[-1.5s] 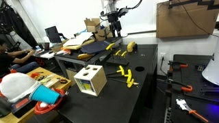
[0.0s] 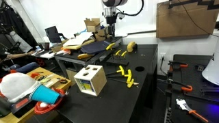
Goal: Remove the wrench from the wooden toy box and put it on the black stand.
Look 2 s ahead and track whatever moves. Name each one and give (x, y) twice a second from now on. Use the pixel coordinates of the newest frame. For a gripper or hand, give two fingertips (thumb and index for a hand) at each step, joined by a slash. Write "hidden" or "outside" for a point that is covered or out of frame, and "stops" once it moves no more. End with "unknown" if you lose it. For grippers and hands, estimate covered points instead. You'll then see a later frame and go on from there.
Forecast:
human hand on the left: outside outside outside (2, 50)/(4, 52) (10, 45)/(11, 46)
human hand on the right: (34, 51)/(36, 52) (28, 56)/(30, 57) (24, 56)/(26, 58) (20, 55)/(22, 56) (20, 59)/(22, 60)
gripper: (113, 37)/(112, 39) (120, 33)/(116, 36) (126, 21)/(121, 24) (131, 12)/(126, 13) (131, 5)/(126, 6)

